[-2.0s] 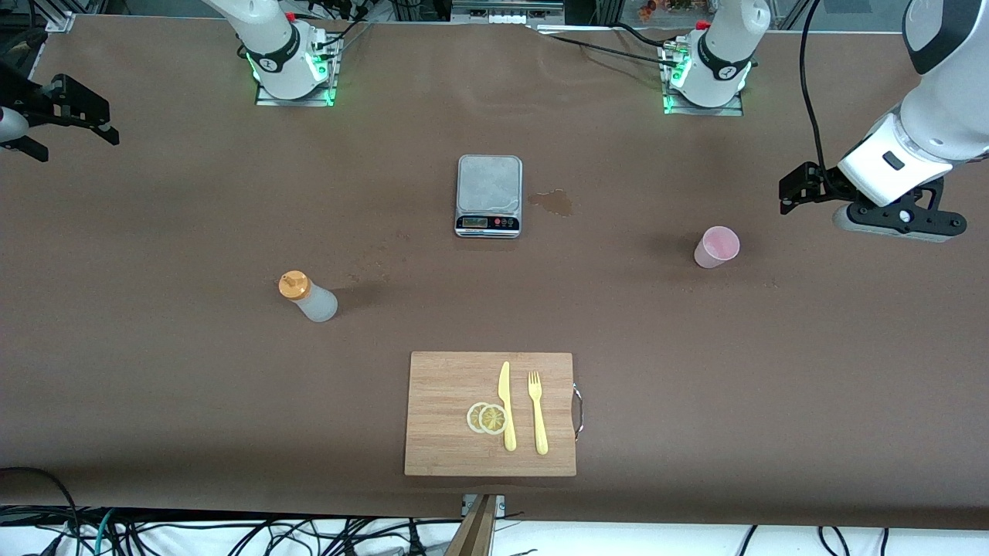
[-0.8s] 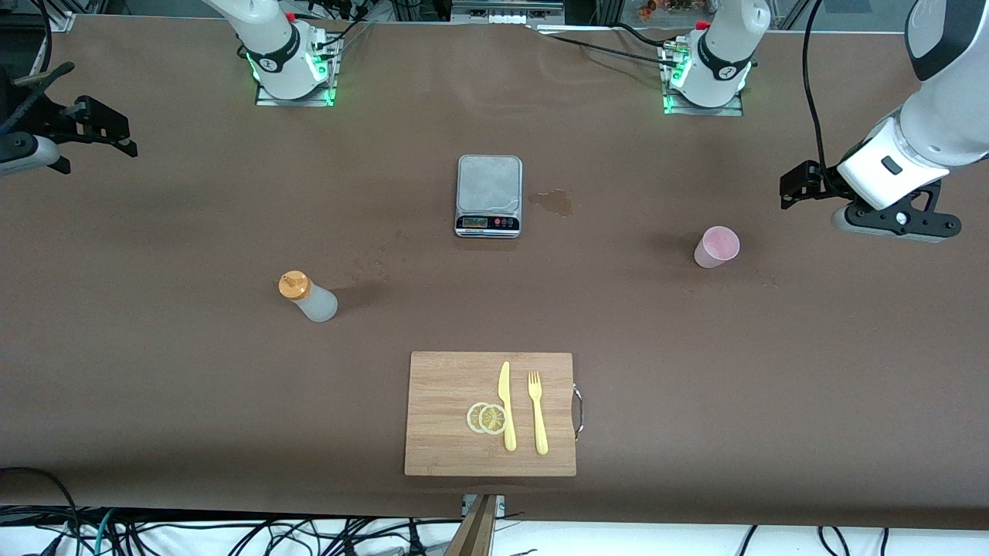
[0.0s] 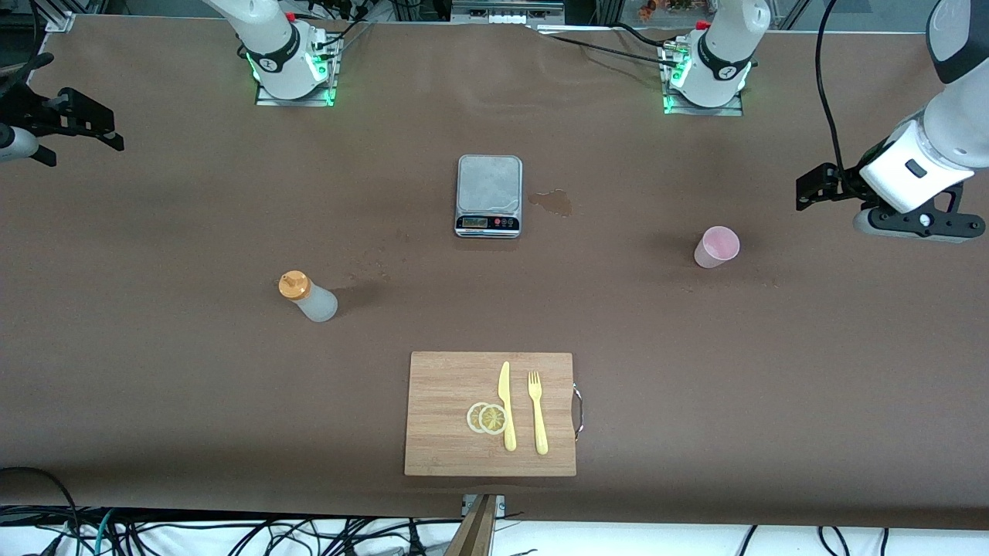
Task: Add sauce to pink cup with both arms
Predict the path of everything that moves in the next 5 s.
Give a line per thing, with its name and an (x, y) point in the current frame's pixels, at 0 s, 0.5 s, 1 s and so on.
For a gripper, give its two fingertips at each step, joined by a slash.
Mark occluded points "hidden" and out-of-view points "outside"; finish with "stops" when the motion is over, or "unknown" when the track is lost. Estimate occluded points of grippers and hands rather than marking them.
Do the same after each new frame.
pink cup: (715, 247) (715, 247) (715, 247) (715, 247) (715, 247) (715, 247) (714, 247) (713, 247) (712, 247) (631, 221) (549, 195)
robot's left gripper: (799, 205)/(859, 211) (794, 209)/(852, 215) (801, 211)/(857, 217) (800, 247)/(851, 255) (781, 256)/(826, 266) (743, 253)/(784, 264) (731, 247)/(767, 259) (729, 248)/(744, 253) (730, 251)/(731, 251) (673, 235)/(675, 235) (574, 196)/(575, 196)
robot's right gripper: (55, 160)/(118, 145) (50, 158)/(114, 144) (51, 158)/(115, 143) (62, 156)/(124, 140) (86, 162)/(144, 138) (112, 196)/(164, 167) (128, 218)/(171, 179) (136, 226)/(174, 182) (174, 266)/(190, 217) (222, 295)/(225, 248) (274, 306)/(276, 263)

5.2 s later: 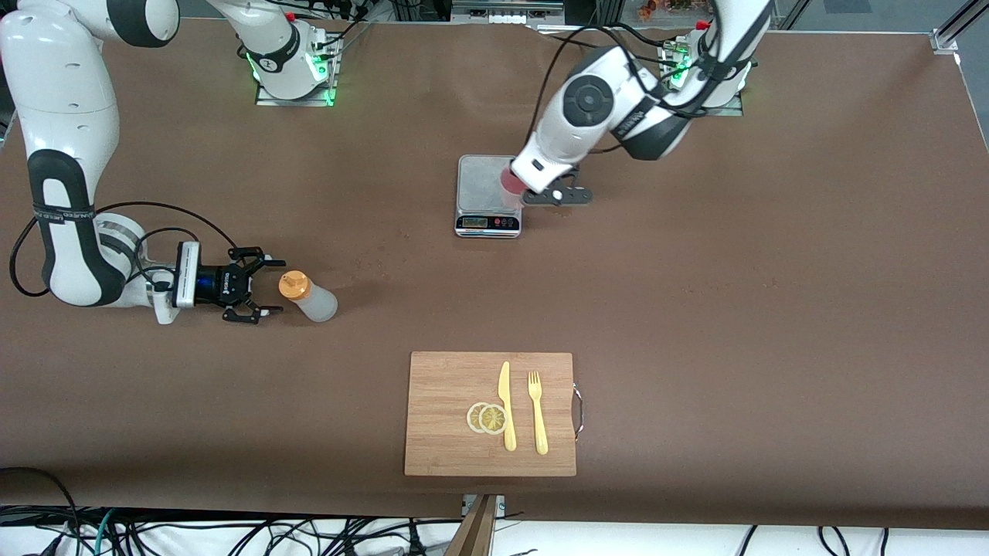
pink cup: (515, 184) (495, 176) stops
sauce bottle with orange cap: (309, 297) (309, 297) (310, 297) (312, 297) (313, 281) (311, 250) (332, 215) (385, 182) (399, 171) (414, 160) (427, 149)
robot's left gripper: (534, 180)/(535, 180) (509, 170)/(510, 171) (501, 173)/(521, 174) (526, 160)/(571, 156) (604, 183)/(654, 182) (717, 211)/(770, 222) (794, 203)/(854, 211) (801, 198)/(861, 206) (792, 186)/(851, 193) (796, 182)/(855, 185) (805, 186)/(864, 187)
robot's right gripper: (283, 307)/(285, 265) (301, 313)/(304, 271) (323, 312)/(325, 271) (330, 301)/(331, 287) (320, 303)/(320, 294) (331, 261)/(331, 251) (354, 223)/(354, 213) (401, 192)/(401, 183) (425, 176)/(426, 167) (431, 170)/(432, 162) (431, 164)/(432, 156)

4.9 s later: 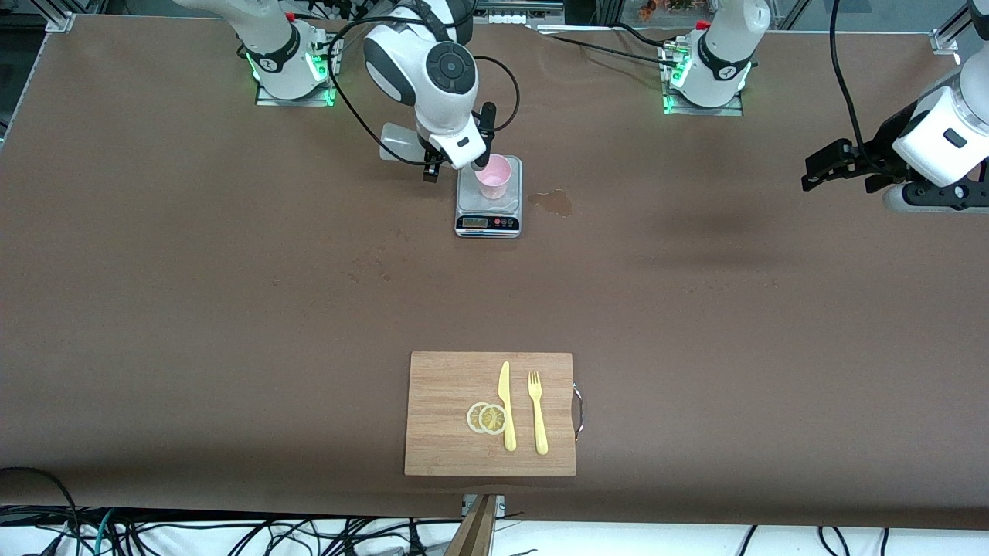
sauce bottle with orange cap: (427, 150) (430, 150) (435, 152) (427, 154) (408, 157) (352, 172) (269, 196) (230, 223) (248, 232) (276, 238) (292, 240)
robot's right gripper: (431, 165)/(433, 156) (432, 163)/(434, 155) (437, 166)/(438, 158) (438, 167)/(440, 159) (426, 173)/(428, 164) (379, 183)/(380, 172) (293, 209)/(292, 198) (249, 219)/(247, 210) (273, 229)/(271, 221) (297, 234)/(295, 226) (309, 244)/(304, 219)

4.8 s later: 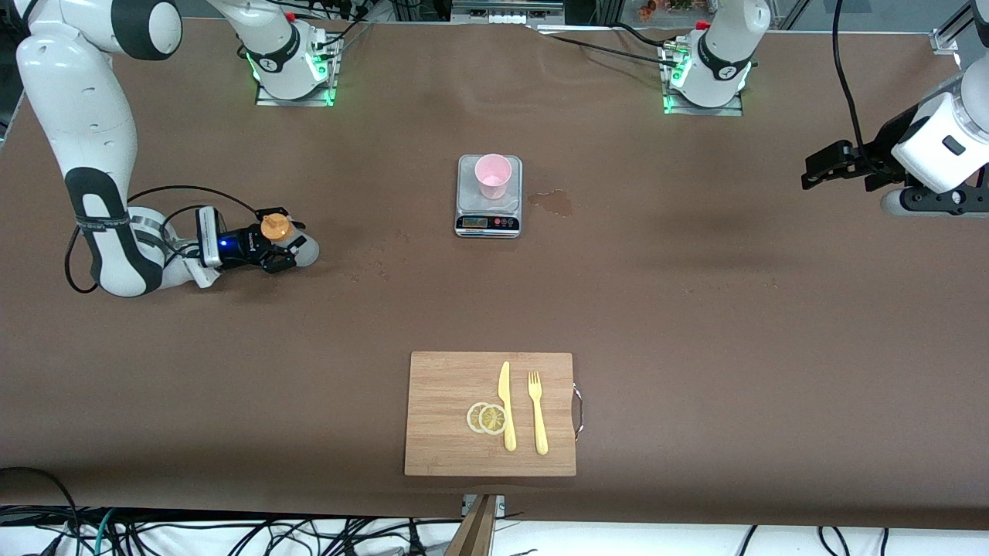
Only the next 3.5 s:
robot's right gripper: (310, 237)/(307, 224) (296, 257)/(291, 219) (219, 255)/(213, 216) (110, 229)/(114, 177) (61, 186)/(98, 138) (53, 165)/(116, 147) (59, 175)/(123, 163) (64, 176)/(127, 163)

